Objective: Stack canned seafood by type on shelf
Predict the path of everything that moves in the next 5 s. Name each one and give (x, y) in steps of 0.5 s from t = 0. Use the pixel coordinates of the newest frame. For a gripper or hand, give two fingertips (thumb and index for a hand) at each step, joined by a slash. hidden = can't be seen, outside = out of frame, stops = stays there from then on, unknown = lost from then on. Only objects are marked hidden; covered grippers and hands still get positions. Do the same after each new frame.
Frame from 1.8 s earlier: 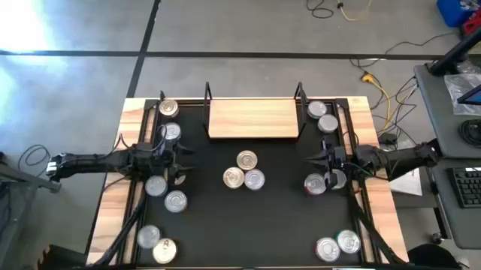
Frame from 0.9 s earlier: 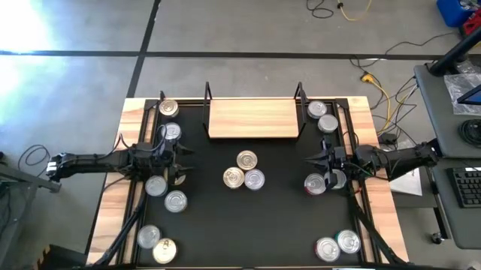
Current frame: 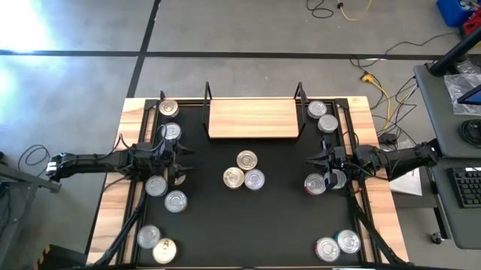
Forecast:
silver-lidded can: (254, 180) (254, 180) (254, 180) (254, 180) (254, 180) (254, 180) (254, 180) (254, 180) (254, 181) (251, 185) (250, 189)
left gripper: (195, 152)/(194, 168) (195, 152)/(194, 168) (195, 152)/(194, 168) (195, 152)/(194, 168) (195, 152)/(194, 168) (195, 152)/(194, 168) (195, 152)/(194, 168) (195, 152)/(191, 171) (196, 152)/(191, 173) (205, 155)/(205, 177) (218, 174)/(220, 199)
right gripper: (304, 158)/(304, 160) (305, 161)/(305, 163) (304, 164)/(304, 166) (292, 168)/(292, 171) (279, 173)/(279, 175) (267, 178)/(267, 181) (266, 170)/(265, 181) (265, 168)/(265, 184) (264, 169)/(265, 189) (262, 177)/(263, 197) (261, 178)/(261, 198)

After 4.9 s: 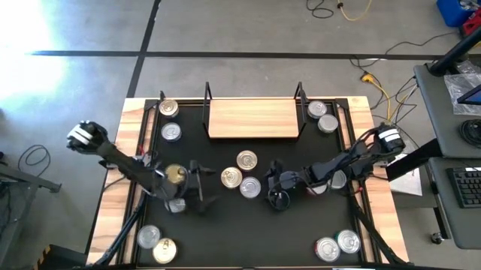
silver-lidded can: (250, 188) (248, 191) (246, 194) stops
left gripper: (216, 172)/(217, 197) (223, 183)/(229, 206) (228, 192)/(240, 211) (228, 190)/(242, 207) (226, 190)/(239, 208) (223, 188)/(237, 206) (223, 192)/(235, 210) (224, 200)/(234, 219) (225, 203)/(234, 223) (226, 201)/(235, 220) (228, 199)/(237, 218)
right gripper: (262, 178)/(262, 198) (260, 178)/(260, 198) (259, 181)/(261, 202) (258, 193)/(264, 215) (254, 187)/(259, 208) (255, 192)/(261, 212) (258, 194)/(264, 214) (262, 194)/(267, 214) (263, 192)/(266, 212) (259, 188)/(259, 209) (254, 183)/(252, 205)

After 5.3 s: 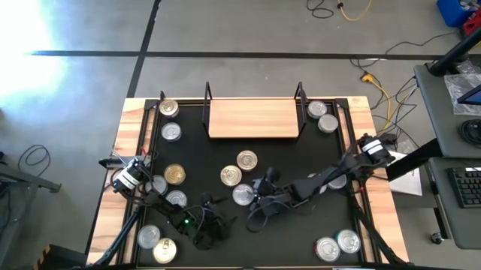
silver-lidded can: (243, 195) (246, 195) (247, 195) (247, 195) (251, 197) (253, 198) (253, 203) (253, 211) stops
gold pull-tab can: (231, 176) (231, 176) (231, 176) (231, 176) (235, 177) (237, 178) (239, 179) stops
left gripper: (228, 198)/(238, 217) (225, 189)/(238, 206) (217, 184)/(233, 200) (218, 179)/(232, 197) (224, 178)/(235, 198) (225, 180)/(237, 199) (228, 184)/(239, 202) (231, 187)/(242, 206) (232, 191)/(243, 210) stops
right gripper: (252, 181)/(247, 202) (254, 188)/(250, 207) (256, 187)/(254, 206) (253, 184)/(252, 204) (253, 184)/(255, 205) (262, 185)/(264, 206) (261, 192)/(263, 213) (258, 200)/(261, 221) stops

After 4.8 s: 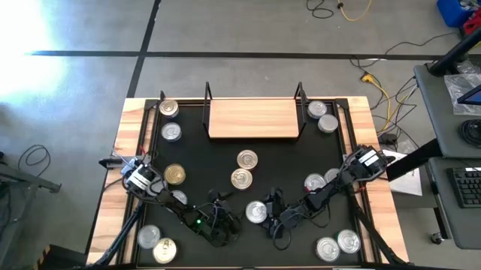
silver-lidded can: (256, 212) (257, 213) (257, 212) (259, 200) (258, 157) (250, 129) (251, 124) (255, 124) stops
left gripper: (234, 193)/(245, 211) (234, 193)/(245, 211) (233, 194)/(244, 213) (226, 201)/(236, 219) (220, 204)/(229, 223) (211, 193)/(224, 210) (211, 190)/(226, 207) (213, 183)/(228, 200) (232, 159)/(240, 173) (248, 137)/(250, 149) (252, 131)/(253, 143)
right gripper: (260, 201)/(262, 224) (260, 201)/(262, 224) (260, 201)/(262, 224) (260, 189)/(263, 212) (257, 147)/(260, 168) (246, 120)/(250, 139) (246, 116)/(251, 135) (250, 115)/(256, 134) stops

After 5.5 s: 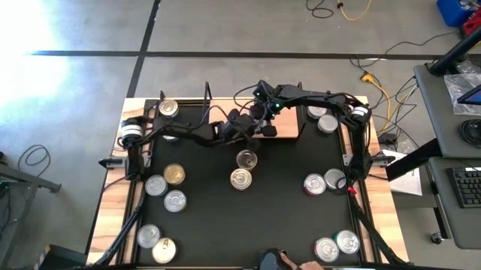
left gripper: (256, 124)/(257, 136) (259, 124)/(260, 135) (261, 124)/(262, 135) (263, 124)/(263, 135) (263, 124)/(263, 135) (262, 125)/(262, 135) (264, 128)/(264, 134) (261, 127)/(261, 131) (259, 124)/(259, 127) (255, 128)/(255, 131) (239, 140)/(239, 143)
human hand: (280, 268)/(281, 254) (282, 268)/(284, 253) (284, 268)/(287, 252) (287, 268)/(292, 252) (289, 268)/(294, 253) (286, 268)/(290, 256) (284, 268)/(288, 258) (288, 268)/(293, 258) (295, 268)/(301, 256) outside outside

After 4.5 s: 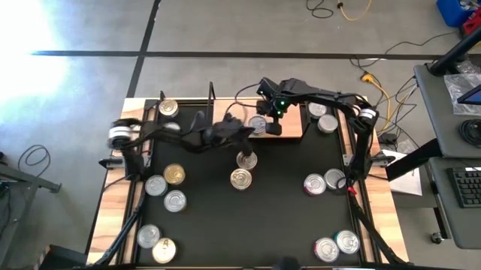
silver-lidded can: (257, 126) (258, 127) (259, 128) (262, 124) (267, 118) (266, 123) (258, 132) (258, 133) (261, 128) (262, 127) (260, 117)
left gripper: (255, 128)/(255, 131) (239, 140)/(239, 143) (229, 154)/(229, 157) (227, 165)/(227, 167) (225, 165)/(225, 168) (223, 166)/(223, 168) (222, 167)/(222, 169) (221, 167)/(221, 169) stops
right gripper: (255, 116)/(261, 135) (254, 117)/(260, 136) (255, 118)/(261, 138) (257, 115)/(263, 134) (262, 110)/(268, 129) (262, 114)/(268, 132) (253, 122)/(260, 141) (254, 122)/(261, 141) (257, 118)/(264, 137) (258, 118)/(265, 136) (255, 108)/(262, 127)
human hand: outside outside outside outside outside (296, 268)/(301, 257) outside outside outside outside (286, 268)/(289, 259)

